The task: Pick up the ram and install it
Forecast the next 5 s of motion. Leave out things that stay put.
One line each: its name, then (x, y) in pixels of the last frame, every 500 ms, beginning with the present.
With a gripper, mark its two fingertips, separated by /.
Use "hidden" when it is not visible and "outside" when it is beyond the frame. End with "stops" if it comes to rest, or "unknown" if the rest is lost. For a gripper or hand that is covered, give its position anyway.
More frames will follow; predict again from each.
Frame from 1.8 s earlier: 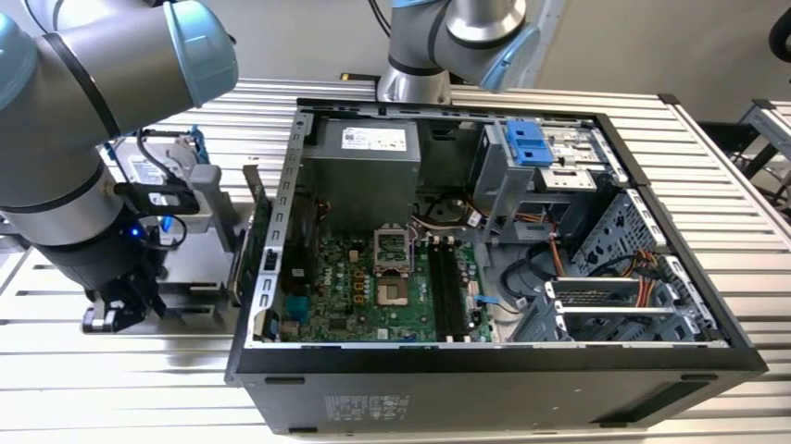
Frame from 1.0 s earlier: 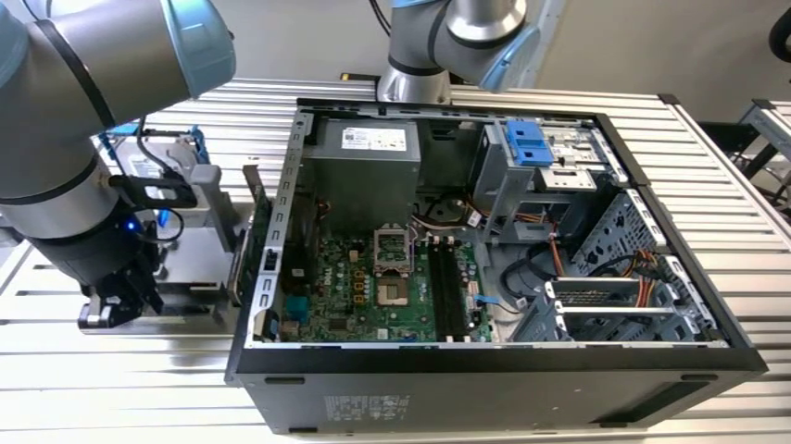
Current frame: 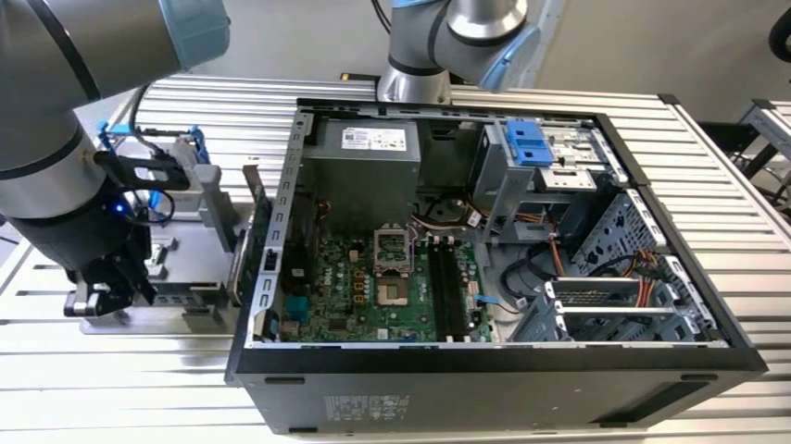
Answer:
RAM stick: (141, 300) (138, 296) (135, 292) (132, 288) (129, 284) (126, 280) (124, 276) (122, 273) (121, 271) stops
gripper: (142, 299)/(142, 299) (139, 295)/(139, 295) (137, 291)/(137, 291) (134, 287)/(134, 287) (130, 283)/(130, 283) (126, 277)/(126, 277) (124, 274)/(124, 274) (122, 272)/(122, 272) (120, 270)/(120, 270) stops

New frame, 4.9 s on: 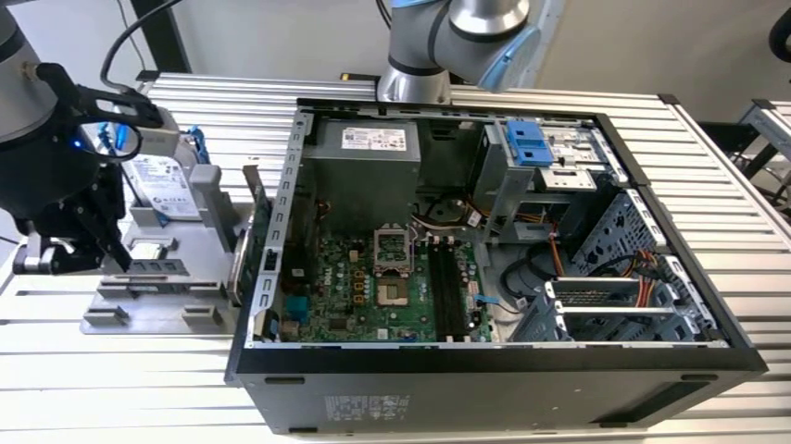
RAM stick: (119, 268) (116, 263) (112, 258) (107, 252) (105, 249) (103, 245) (101, 243) (99, 241) (97, 239) (94, 236) (90, 233)
gripper: (118, 266)/(118, 266) (115, 262)/(115, 262) (111, 257)/(111, 257) (107, 252)/(107, 252) (104, 248)/(104, 248) (101, 244)/(101, 244) (99, 241)/(99, 241) (98, 239)/(98, 239) (96, 238)/(96, 238) (95, 236)/(95, 236) (91, 231)/(91, 231)

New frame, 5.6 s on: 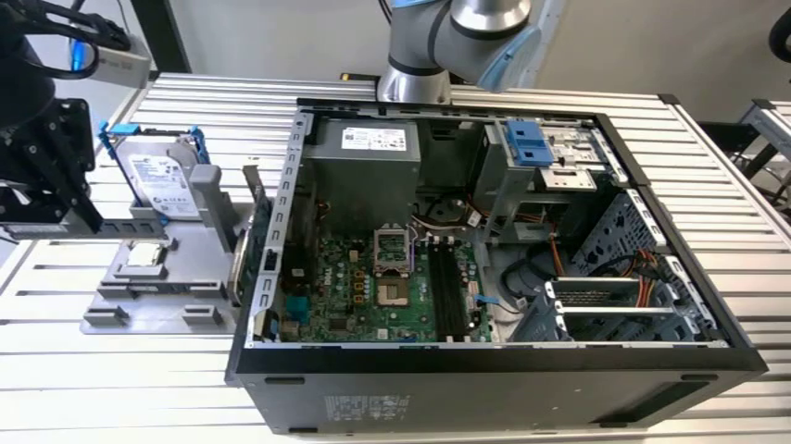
RAM stick: (87, 229) (83, 226) (80, 222) (76, 218) (72, 214) (69, 211) (66, 209) (63, 207) (61, 204) (58, 200) (55, 195)
gripper: (88, 226)/(88, 226) (85, 223)/(85, 223) (82, 219)/(82, 219) (79, 215)/(79, 215) (76, 211)/(76, 211) (74, 208)/(74, 208) (72, 205)/(72, 205) (70, 202)/(70, 202) (69, 201)/(69, 201) (66, 197)/(66, 197) (62, 193)/(62, 193)

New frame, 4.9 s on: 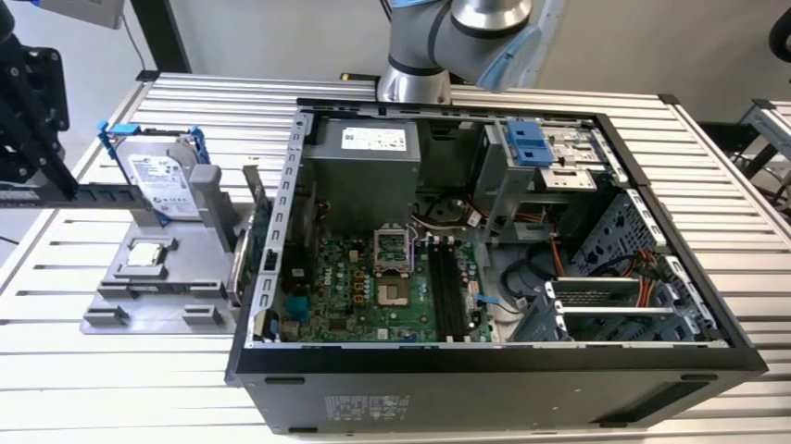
RAM stick: (56, 196) (52, 190) (50, 186) (50, 186) (51, 186) (64, 186) (78, 186) (92, 186) (106, 186) (121, 187) (137, 187)
gripper: (63, 193)/(63, 193) (59, 188)/(59, 188) (55, 183)/(55, 183) (55, 183)/(55, 183) (58, 183)/(58, 183) (71, 184)/(71, 184) (87, 184)/(87, 184) (102, 184)/(102, 184) (117, 184)/(117, 184) (133, 185)/(133, 185) (150, 185)/(150, 185)

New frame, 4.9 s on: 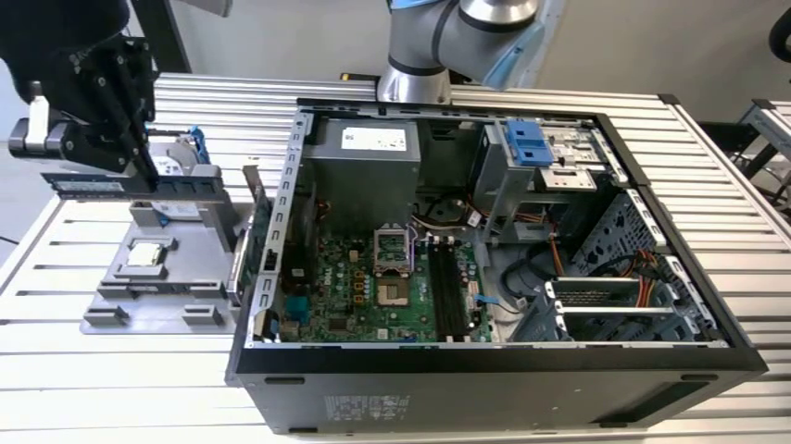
RAM stick: (134, 187) (152, 187) (168, 188) (185, 189) (202, 189) (219, 189) (236, 190) (255, 190) (271, 190) (288, 191) (304, 191)
gripper: (147, 185)/(147, 185) (164, 185)/(164, 185) (181, 186)/(181, 186) (198, 186)/(198, 186) (216, 187)/(216, 187) (233, 187)/(233, 187) (250, 188)/(250, 188) (267, 188)/(267, 188) (284, 188)/(284, 188) (300, 189)/(300, 189) (316, 189)/(316, 189)

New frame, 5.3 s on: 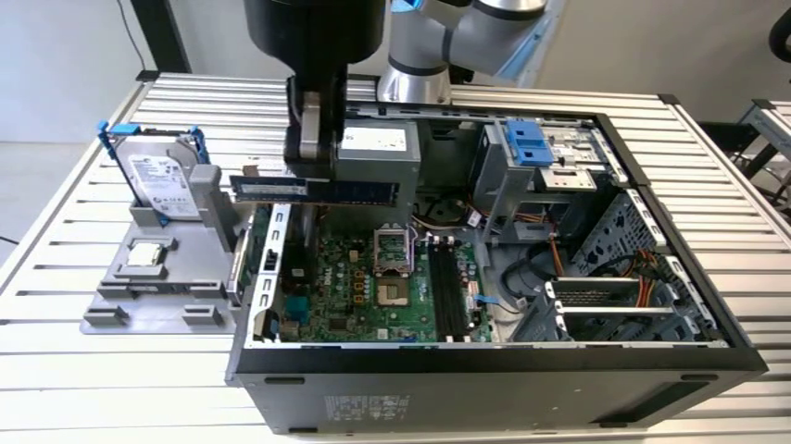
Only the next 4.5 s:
RAM stick: (314, 191) (329, 191) (343, 191) (358, 191) (372, 191) (387, 192) (401, 192) (414, 193) (427, 193) (438, 194)
gripper: (325, 190)/(325, 190) (340, 190)/(340, 190) (355, 190)/(355, 190) (370, 191)/(370, 191) (383, 191)/(383, 191) (397, 191)/(397, 191) (410, 192)/(410, 192) (423, 192)/(423, 192) (435, 192)/(435, 192) (448, 192)/(448, 192)

